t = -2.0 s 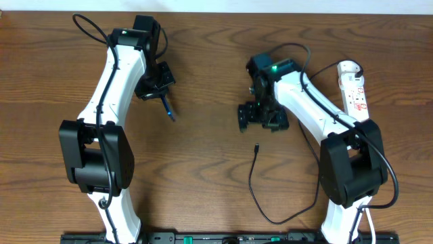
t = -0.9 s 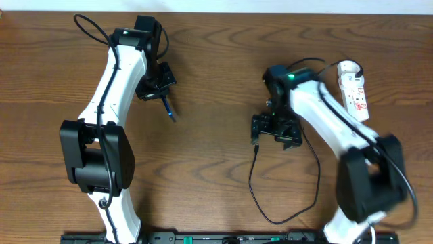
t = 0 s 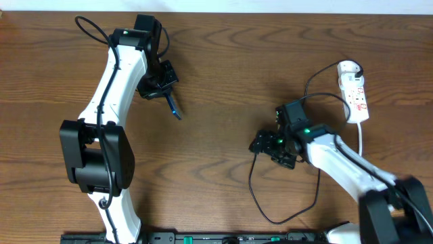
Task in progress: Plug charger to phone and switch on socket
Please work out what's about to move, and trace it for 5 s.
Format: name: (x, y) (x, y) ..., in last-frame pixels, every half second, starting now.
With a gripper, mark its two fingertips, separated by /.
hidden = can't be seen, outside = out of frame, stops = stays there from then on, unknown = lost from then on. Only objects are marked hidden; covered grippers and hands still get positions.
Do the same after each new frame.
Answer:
blue Galaxy smartphone: (168, 99) (168, 99) (168, 99) (168, 99) (168, 99) (168, 99) (168, 99) (168, 99) (170, 96) (208, 71) (234, 62)
black charger cable: (299, 156) (299, 156) (299, 156) (299, 156) (299, 156) (299, 156) (299, 156) (299, 156) (299, 156) (298, 151) (296, 147)
robot's left gripper: (167, 93)/(168, 93) (167, 93)/(168, 93) (167, 93)/(168, 93) (167, 93)/(168, 93) (167, 93)/(168, 93) (167, 93)/(168, 93) (167, 93)/(168, 93) (167, 93)/(168, 93) (169, 92)/(170, 91) (209, 70)/(210, 70) (234, 61)/(234, 61)
robot's right gripper: (250, 148)/(272, 159) (245, 150)/(259, 158) (247, 154)/(257, 160) (247, 153)/(257, 159) (248, 153)/(257, 158) (250, 153)/(257, 157) (253, 154)/(257, 156) (254, 154)/(256, 155) (255, 155)/(255, 155) (251, 145)/(251, 145) (249, 135)/(249, 135)

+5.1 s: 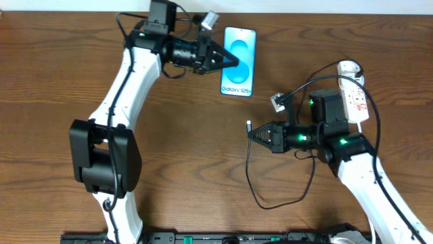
blue Galaxy smartphone: (238, 62) (250, 59) (251, 54) (255, 54) (256, 54) (259, 54) stops
black charger cable: (296, 146) (294, 142) (291, 137) (289, 135) stops
robot's left gripper: (239, 62)/(239, 62) (248, 59)/(248, 59) (249, 55)/(249, 55) (255, 54)/(255, 54) (255, 53)/(255, 53) (256, 52)/(256, 52) (260, 55)/(260, 54) stops
robot's right gripper: (249, 135)/(249, 135) (249, 128)/(249, 128) (249, 119)/(249, 119) (249, 113)/(249, 113) (252, 108)/(252, 108) stops

